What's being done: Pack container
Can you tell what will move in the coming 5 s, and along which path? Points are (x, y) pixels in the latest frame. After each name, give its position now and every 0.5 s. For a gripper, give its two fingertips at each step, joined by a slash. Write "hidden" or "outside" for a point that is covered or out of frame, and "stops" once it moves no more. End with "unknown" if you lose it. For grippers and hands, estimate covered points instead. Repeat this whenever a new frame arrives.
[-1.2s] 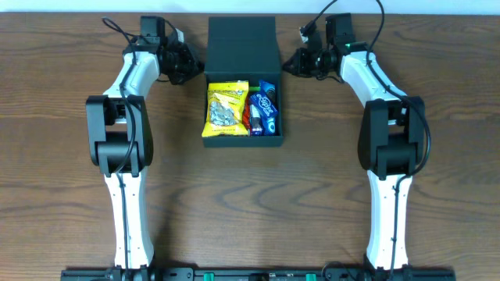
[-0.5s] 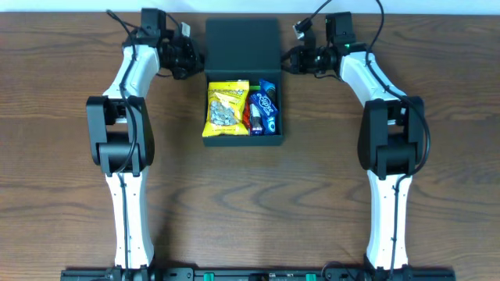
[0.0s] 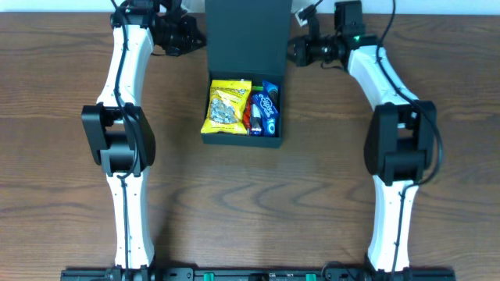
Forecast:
dark green box with hinged lid: (246, 73) (247, 84) (245, 108) (245, 108) (245, 108) (244, 107) (243, 106) (244, 106) (246, 106) (249, 106) (252, 107)
left gripper: (208, 41)/(208, 38) (206, 41)/(206, 37) (187, 53)/(187, 50) (167, 49)/(167, 46) (149, 93)/(149, 88) (157, 133)/(157, 129) (165, 142)/(165, 138) (179, 116)/(179, 113) (195, 111)/(195, 107) (204, 116)/(203, 113) (180, 167)/(178, 163)
right gripper: (284, 54)/(284, 51) (297, 59)/(297, 55) (302, 76)/(301, 73) (304, 108)/(304, 105) (300, 103)/(300, 100) (290, 93)/(290, 90) (291, 89)/(291, 86) (303, 93)/(303, 89) (306, 94)/(306, 90) (312, 102)/(312, 99) (327, 138)/(328, 134)

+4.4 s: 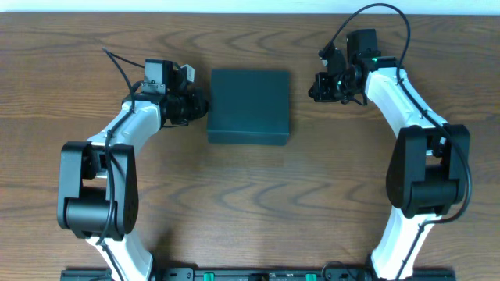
left gripper: (209, 106)/(209, 103) (184, 157)/(183, 153) (160, 208)/(157, 204) (174, 232)/(142, 234) (175, 233)/(131, 239) (162, 195)/(118, 204) (154, 172)/(109, 183) stops
right gripper: (309, 94)/(309, 91) (324, 131)/(325, 127) (339, 167)/(341, 163) (334, 204)/(361, 196) (332, 215)/(368, 208) (332, 215)/(368, 208) (333, 213)/(371, 206) (337, 208)/(377, 200) (340, 203)/(384, 195) (336, 197)/(380, 191) (330, 193)/(374, 190)

